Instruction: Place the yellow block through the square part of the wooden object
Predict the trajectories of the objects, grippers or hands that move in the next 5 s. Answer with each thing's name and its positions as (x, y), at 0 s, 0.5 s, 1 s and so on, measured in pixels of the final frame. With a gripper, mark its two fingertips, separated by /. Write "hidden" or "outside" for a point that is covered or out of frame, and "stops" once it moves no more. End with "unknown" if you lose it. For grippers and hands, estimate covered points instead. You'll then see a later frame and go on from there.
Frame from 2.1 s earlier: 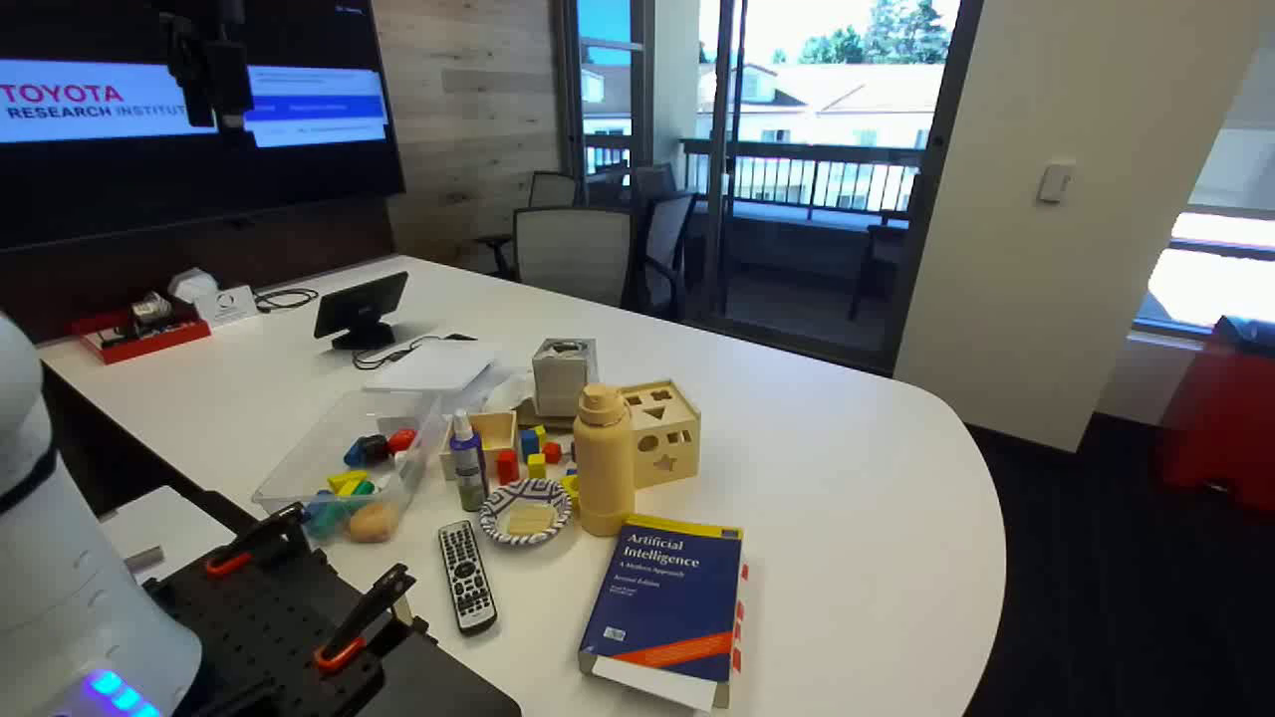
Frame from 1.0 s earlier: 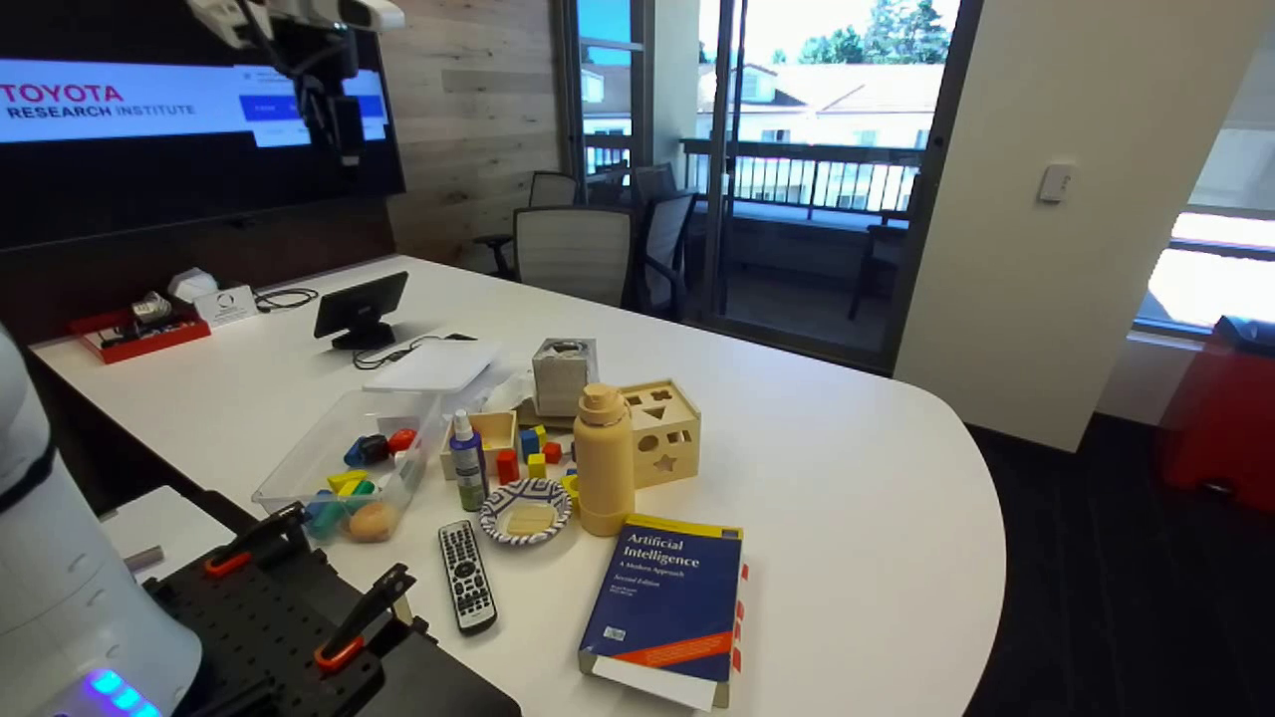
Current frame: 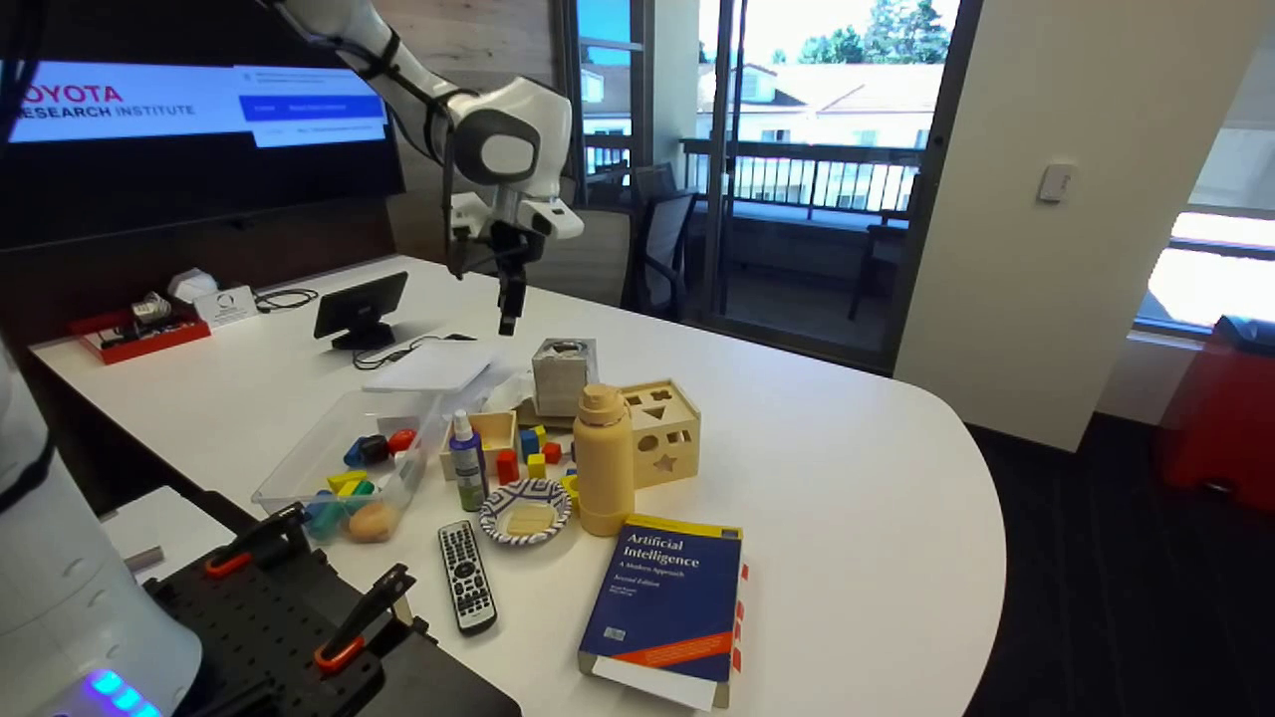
yellow block: (538, 470) (538, 470) (538, 470) (538, 470) (538, 470) (538, 470) (538, 470) (544, 443) (558, 384) (571, 324) (595, 325)
gripper: (508, 333)/(505, 308) (522, 385)/(523, 356) (525, 433)/(527, 404) (529, 458)/(531, 429) (537, 467)/(538, 437) (541, 473)/(544, 444) (542, 470)/(543, 456) (542, 460)/(544, 450) (544, 379)/(546, 371) (571, 314)/(570, 307) (601, 323)/(598, 316)

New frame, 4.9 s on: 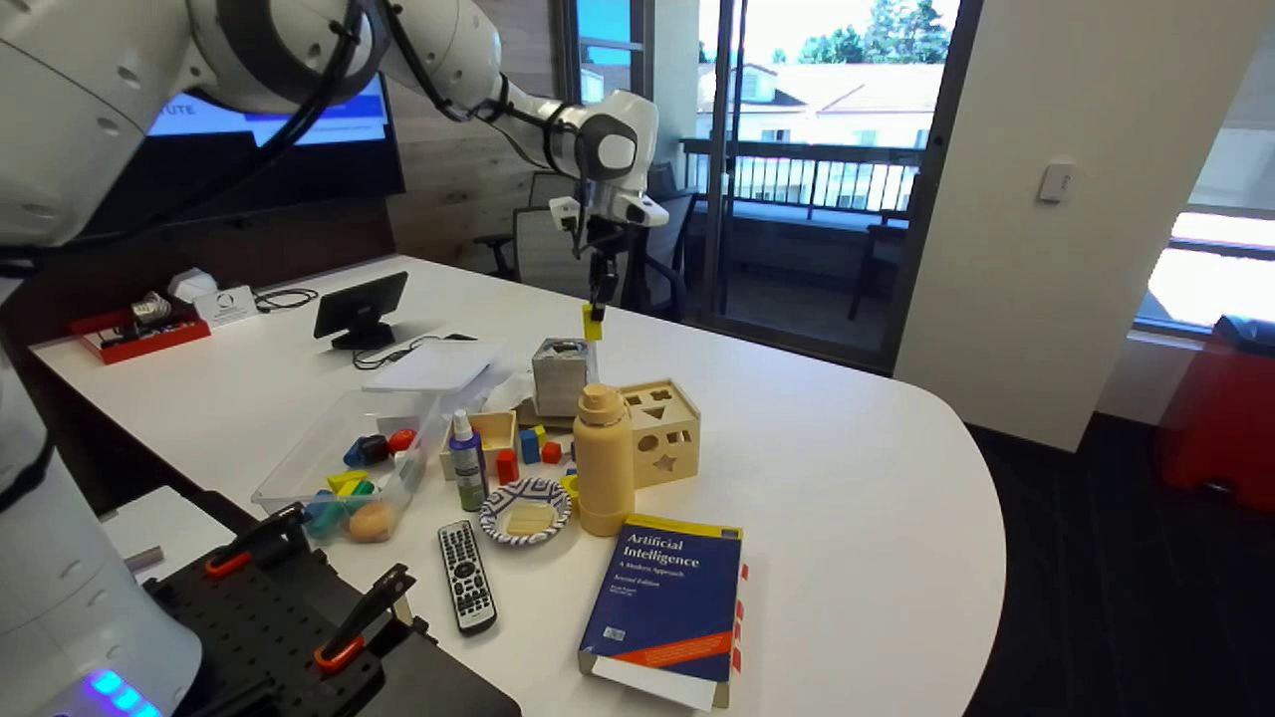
yellow block: (592, 323) (618, 344) (628, 361) (628, 373) (629, 381) (630, 386) (631, 388) (632, 388) (630, 390) (628, 394) hidden
gripper: (597, 319)/(594, 313) (623, 339)/(620, 333) (633, 358)/(629, 351) (635, 370)/(631, 363) (633, 381)/(629, 374) (635, 381)/(631, 374) (636, 384)/(632, 377) (638, 385)/(634, 379) (636, 386)/(632, 379) (634, 390)/(630, 384) (646, 376)/(635, 360)

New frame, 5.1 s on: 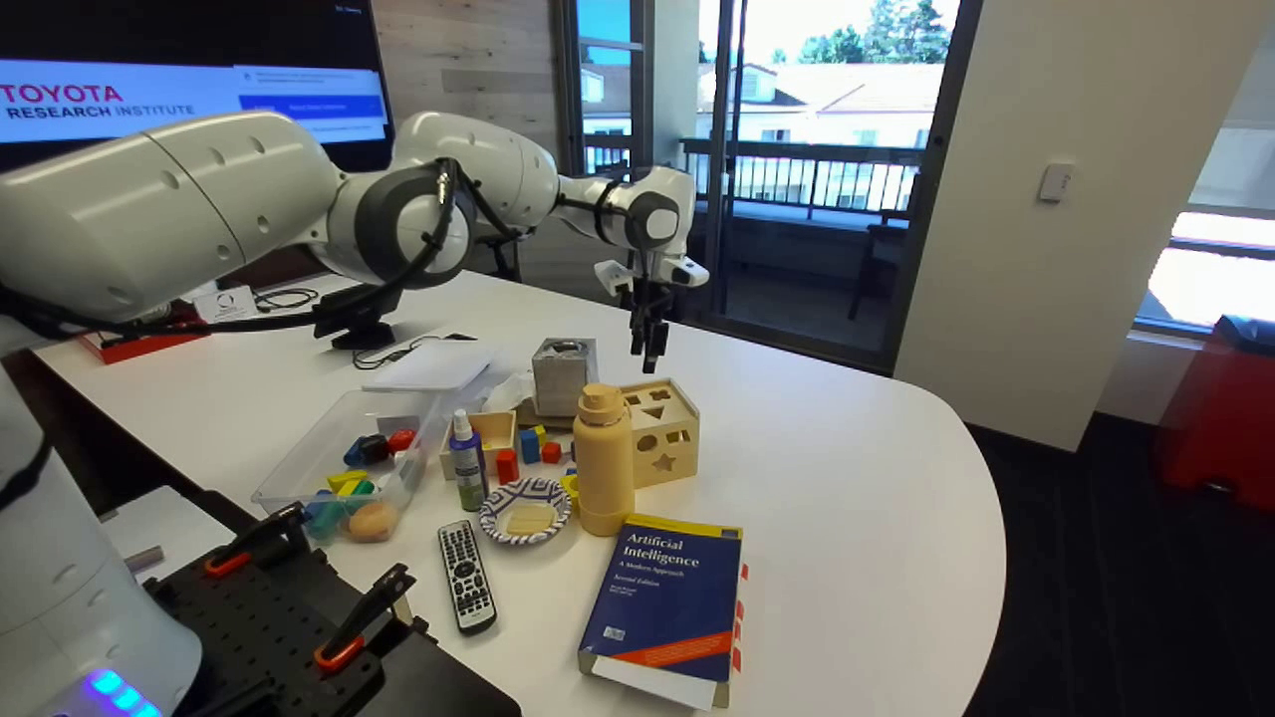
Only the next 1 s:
gripper: (648, 371)/(636, 354) (635, 325)/(626, 307) (613, 279)/(607, 263)

